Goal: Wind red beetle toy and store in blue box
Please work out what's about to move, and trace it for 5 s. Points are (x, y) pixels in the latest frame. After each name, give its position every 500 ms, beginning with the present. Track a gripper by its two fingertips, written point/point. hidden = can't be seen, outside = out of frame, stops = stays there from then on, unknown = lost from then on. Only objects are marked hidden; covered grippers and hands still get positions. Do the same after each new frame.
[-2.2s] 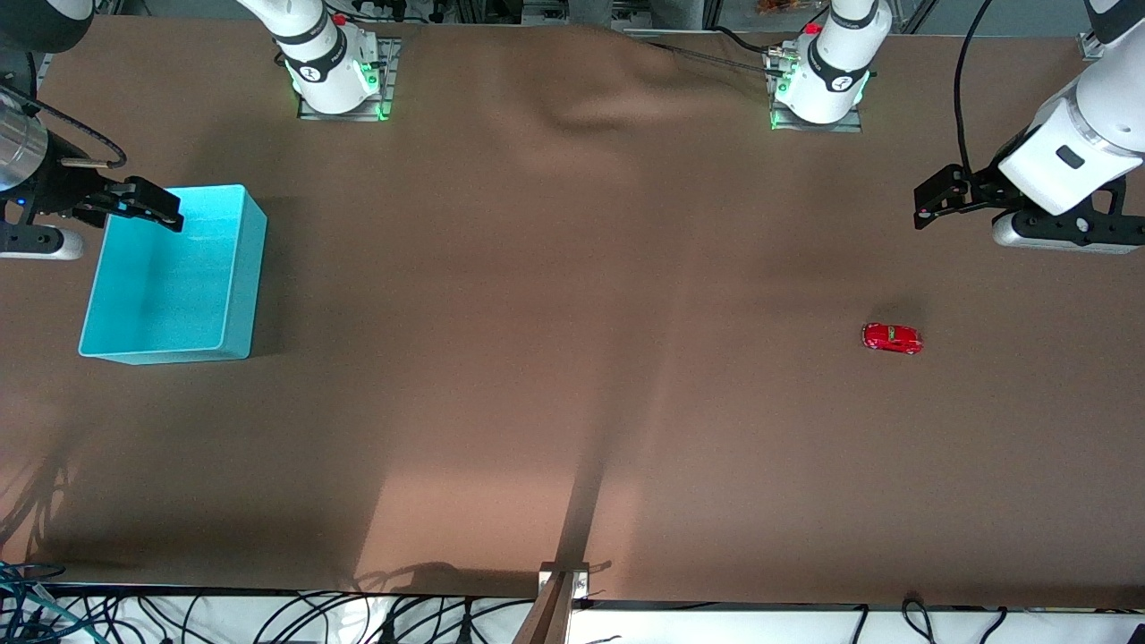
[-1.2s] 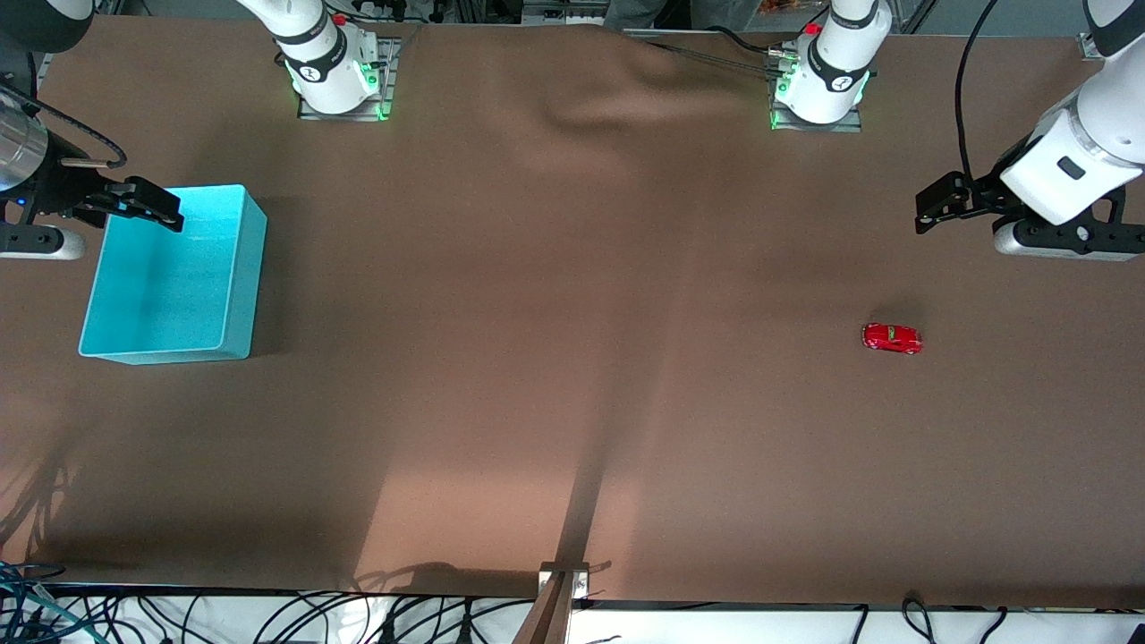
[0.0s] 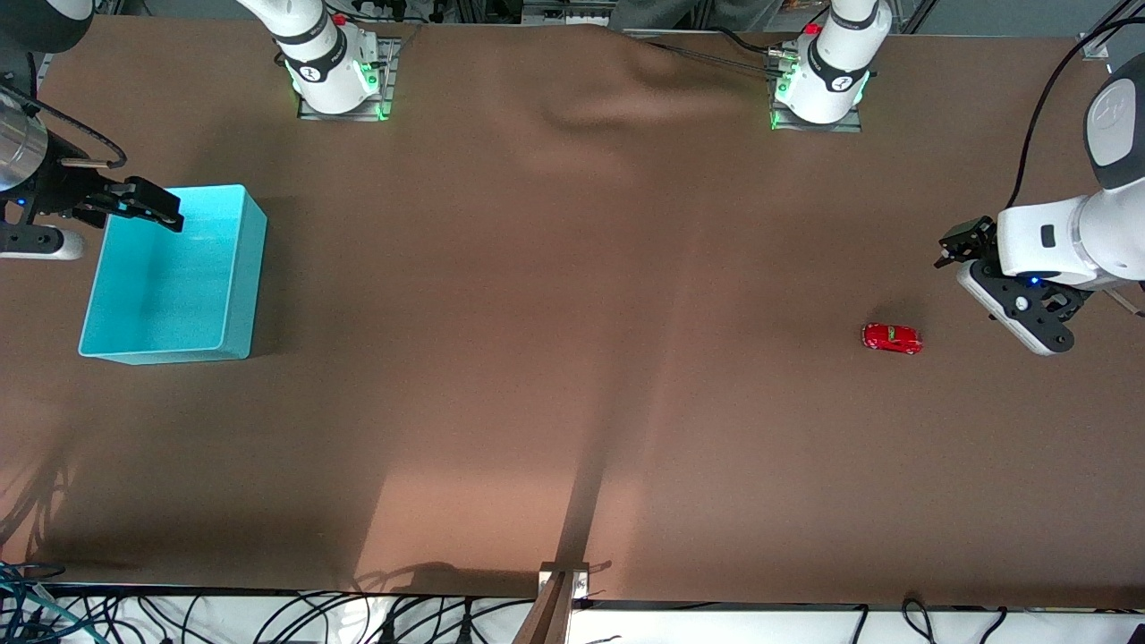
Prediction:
red beetle toy car: (893, 338) (893, 338) (893, 338) (893, 338) (892, 339) (891, 342) (897, 343) (936, 342) (954, 342) stops
robot's left gripper: (948, 260)/(993, 311) (947, 275)/(974, 330) (919, 293)/(931, 344) (905, 308)/(907, 354) (905, 319)/(905, 362) (899, 332)/(899, 353) (903, 333)/(903, 353) (954, 331)/(957, 352) (962, 332)/(966, 353) stops

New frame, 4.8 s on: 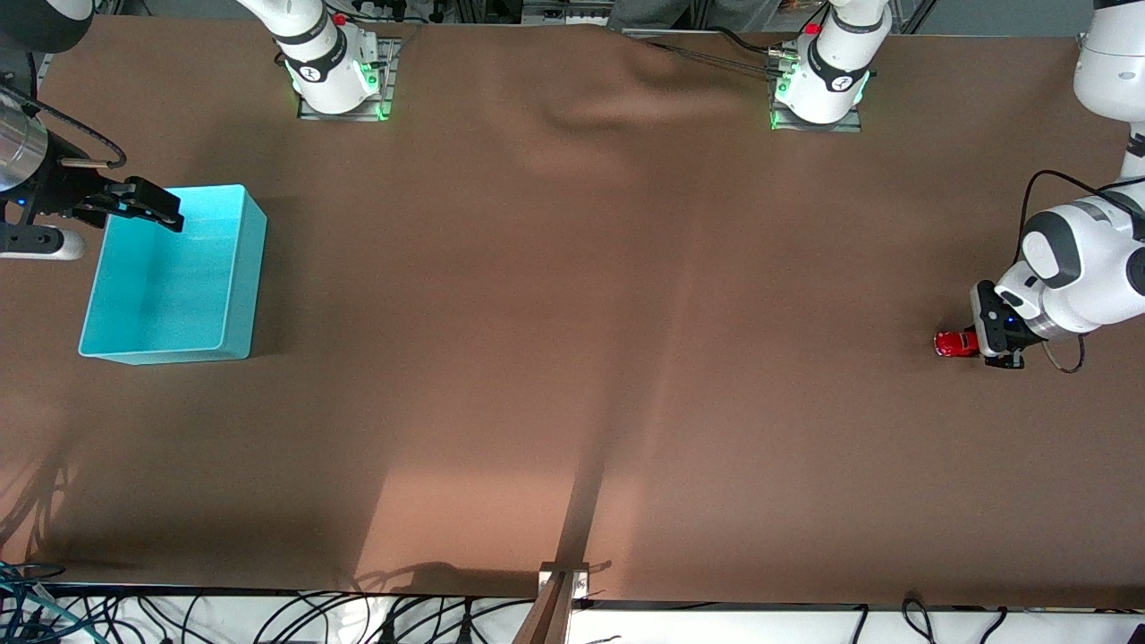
red beetle toy car: (962, 343) (946, 343) (807, 338) (592, 333) (433, 334) (351, 336) (329, 336) stops
robot's left gripper: (971, 332)/(975, 353) (968, 329)/(973, 371) (975, 330)/(981, 374) (994, 335)/(1001, 381) (1010, 342)/(1022, 388) (1054, 350)/(1077, 402) (1028, 337)/(1059, 389) (909, 304)/(956, 347) (855, 246)/(917, 269) (875, 212)/(942, 218) (918, 202)/(986, 204)
robot's right gripper: (105, 220)/(176, 224) (105, 220)/(177, 224) (105, 220)/(177, 224) (105, 220)/(177, 224) (105, 220)/(177, 224) (107, 228)/(178, 231) (143, 271)/(207, 248) (208, 314)/(245, 268) (247, 349)/(262, 297) (280, 359)/(285, 310) (315, 355)/(319, 310)

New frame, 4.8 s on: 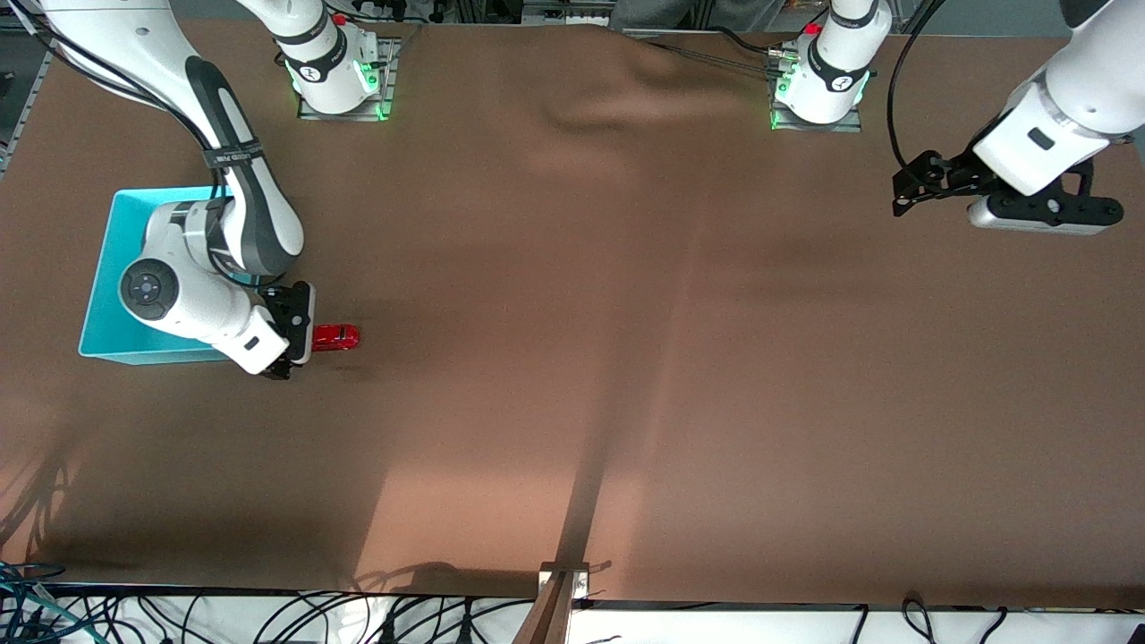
red beetle toy car: (329, 336) (329, 336) (329, 340) (315, 335) (266, 311) (190, 268) (133, 246) (152, 239) (179, 238) (190, 234) (197, 231)
robot's left gripper: (912, 204)/(980, 209) (911, 201)/(983, 202) (905, 202)/(977, 205) (909, 197)/(981, 207) (921, 203)/(993, 211) (937, 198)/(1011, 205) stops
robot's right gripper: (307, 358)/(310, 312) (321, 355)/(324, 310) (330, 347)/(330, 326) (310, 345)/(309, 321) (249, 315)/(248, 288) (162, 273)/(163, 244) (119, 253)/(119, 226) (158, 248)/(159, 224) (181, 247)/(182, 224) (189, 239)/(189, 218) (196, 238)/(195, 216)

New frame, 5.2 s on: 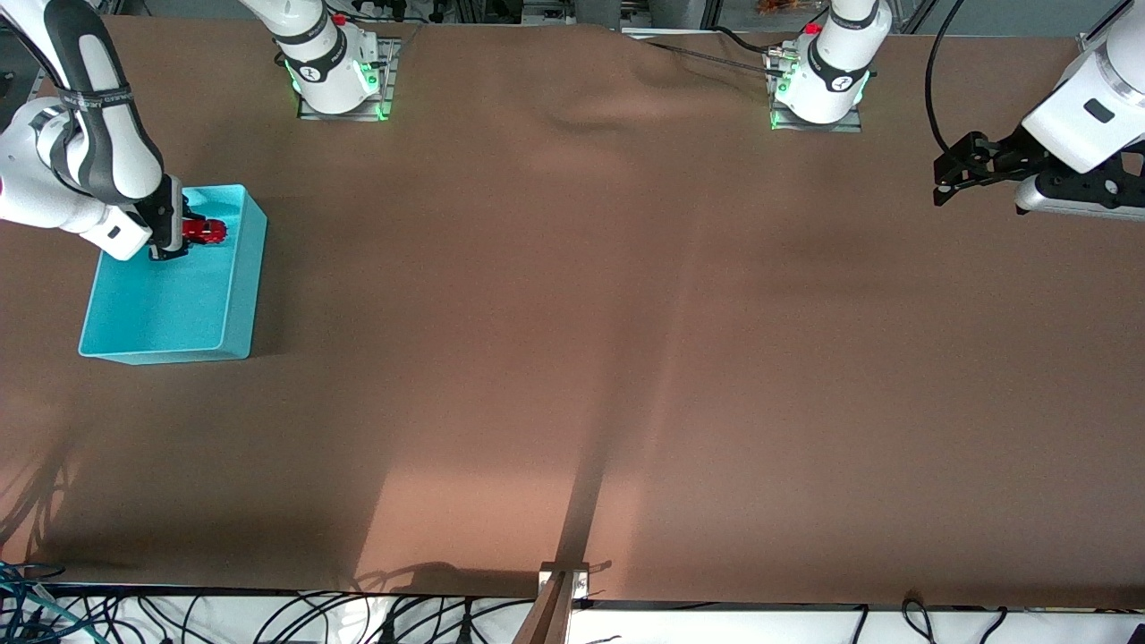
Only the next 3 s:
robot's right gripper: (199, 241)/(199, 215) (192, 266)/(192, 220) (158, 288)/(167, 235) (133, 281)/(167, 230) (133, 254)/(193, 233) (127, 212)/(196, 201) (115, 170)/(184, 160)

